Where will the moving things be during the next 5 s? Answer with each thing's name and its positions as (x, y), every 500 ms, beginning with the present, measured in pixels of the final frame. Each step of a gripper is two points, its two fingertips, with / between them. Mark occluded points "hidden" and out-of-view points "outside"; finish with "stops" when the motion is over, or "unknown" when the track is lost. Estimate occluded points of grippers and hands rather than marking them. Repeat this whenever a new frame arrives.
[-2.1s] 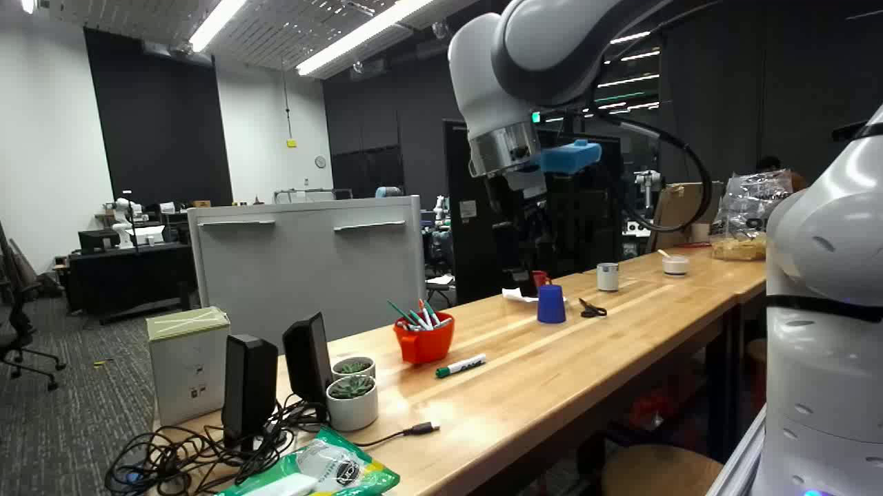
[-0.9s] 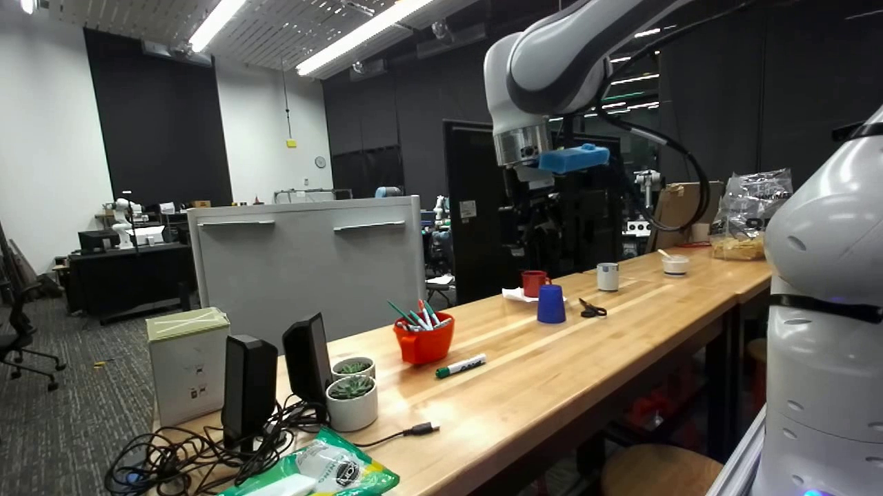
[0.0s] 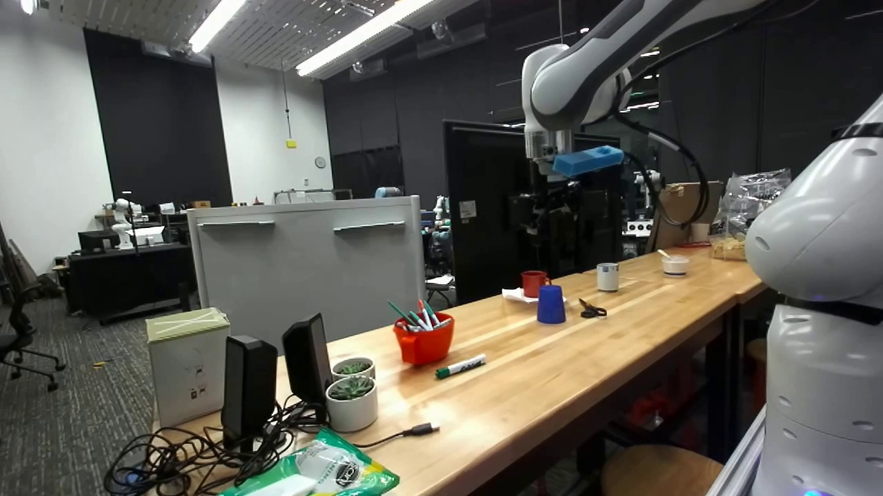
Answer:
gripper: (567, 236)/(537, 247) (575, 238)/(545, 248) (593, 238)/(563, 245) (591, 239)/(565, 247) (593, 247)/(567, 254) (596, 247)/(570, 254) (599, 253)/(573, 259) (608, 268)/(580, 274) (607, 277)/(579, 282) (607, 285)/(579, 290) (607, 292)/(580, 298)

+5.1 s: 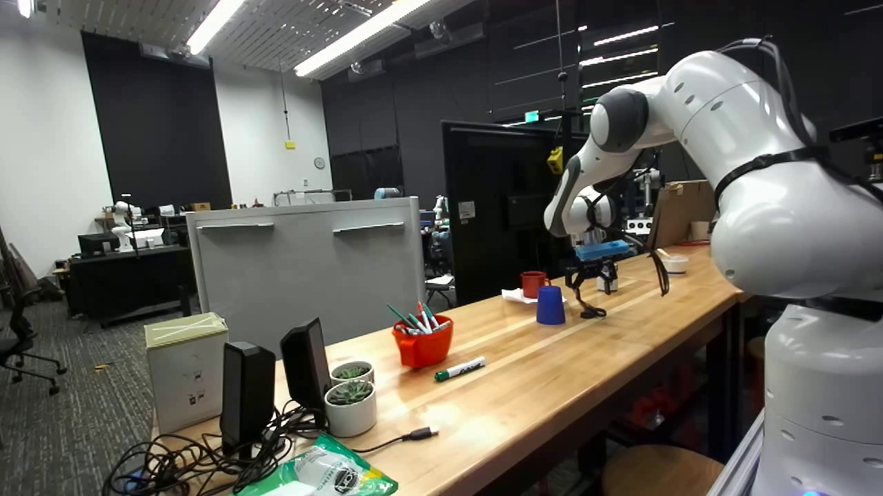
black-handled scissors: (592, 310) (592, 310) (592, 310) (592, 310) (593, 300) (594, 279) (581, 285) (569, 292) (561, 300) (562, 315) (564, 329)
gripper: (608, 294)/(581, 299) (606, 300)/(579, 305) (602, 305)/(580, 309) (593, 307)/(586, 308) (594, 298)/(587, 299) (589, 274)/(583, 276) (573, 271)/(569, 273) (557, 282)/(553, 285) (549, 299)/(546, 302) (554, 314)/(549, 317) (555, 328)/(550, 331)

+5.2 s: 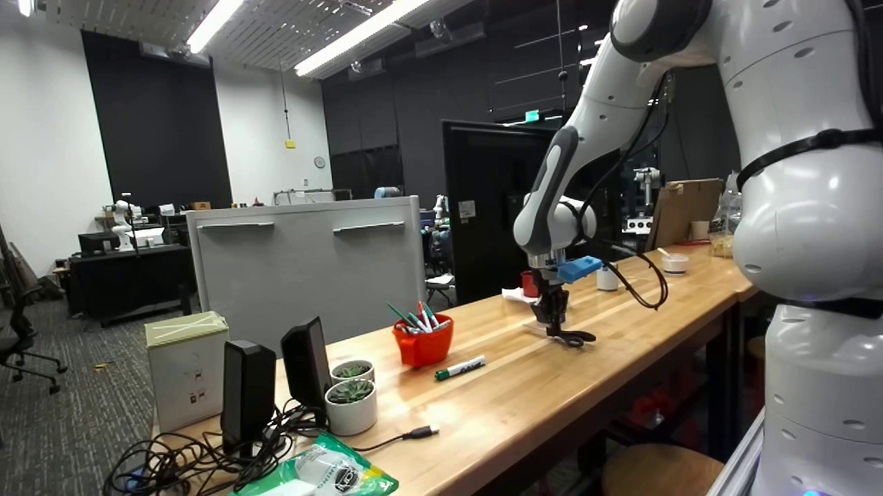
gripper: (556, 333)/(552, 336) (563, 327)/(549, 336) (578, 311)/(557, 321) (591, 305)/(570, 316) (591, 309)/(570, 319) (587, 319)/(568, 330) (581, 328)/(564, 339) (577, 337)/(568, 344) stops

